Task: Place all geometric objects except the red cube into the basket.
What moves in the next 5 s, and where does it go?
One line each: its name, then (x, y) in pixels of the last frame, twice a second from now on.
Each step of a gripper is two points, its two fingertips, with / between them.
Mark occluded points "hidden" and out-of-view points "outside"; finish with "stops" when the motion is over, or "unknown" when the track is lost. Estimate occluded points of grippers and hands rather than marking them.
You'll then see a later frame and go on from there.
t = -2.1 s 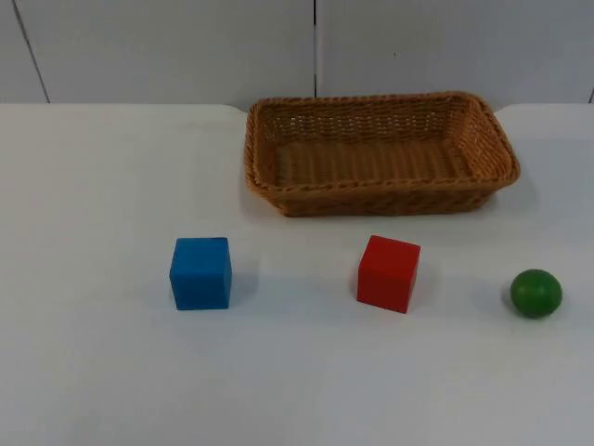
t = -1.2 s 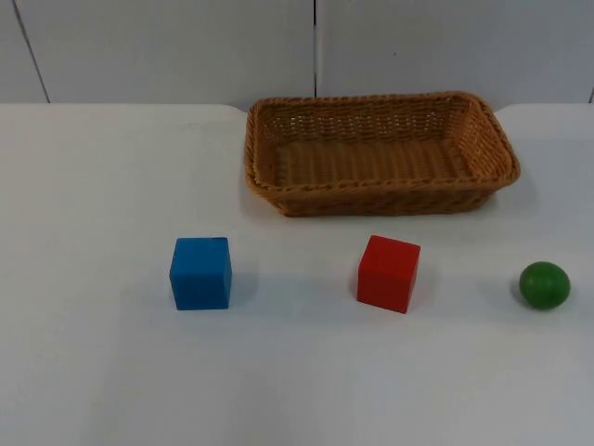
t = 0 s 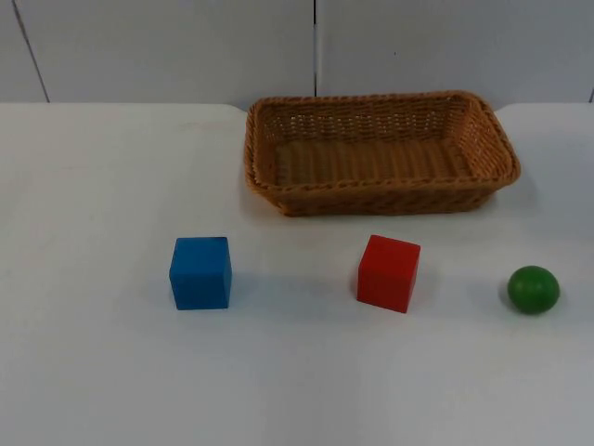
blue cube: (200, 273) (200, 273) (200, 273) (200, 273) (200, 273) (187, 209) (173, 44) (241, 9) (308, 51) (332, 137) (336, 155)
green ball: (533, 290) (530, 287) (544, 284) (538, 286) (532, 288) (536, 288) (544, 283) (542, 284) stops
left gripper: outside outside (74, 191)/(196, 181) (119, 238)/(214, 232) (163, 284)/(232, 282) (151, 217)/(219, 218) (133, 49)/(208, 51) (205, 12)/(276, 9) (276, 55)/(337, 55) (303, 140)/(358, 143) (281, 152)/(375, 158)

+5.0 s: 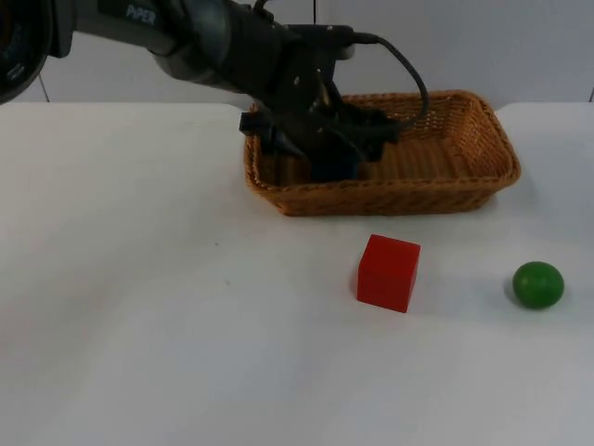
green ball: (538, 285) (538, 285) (538, 285) (538, 285) (538, 285) (538, 285) hidden hidden (542, 272) (592, 101) hidden
left gripper: (281, 152)/(375, 158) (291, 11)/(391, 16) outside outside outside outside outside outside outside outside outside
right gripper: outside outside outside outside outside (572, 190)/(592, 177) (538, 249)/(573, 229) (504, 307)/(553, 282) (518, 285)/(562, 267) outside outside

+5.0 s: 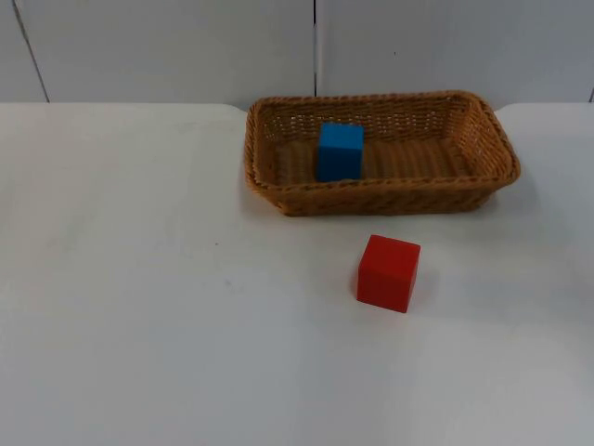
right gripper: outside outside (447, 113)/(488, 108) (430, 132)/(487, 123) (414, 150)/(486, 139) (421, 27)/(516, 10) outside outside outside outside outside

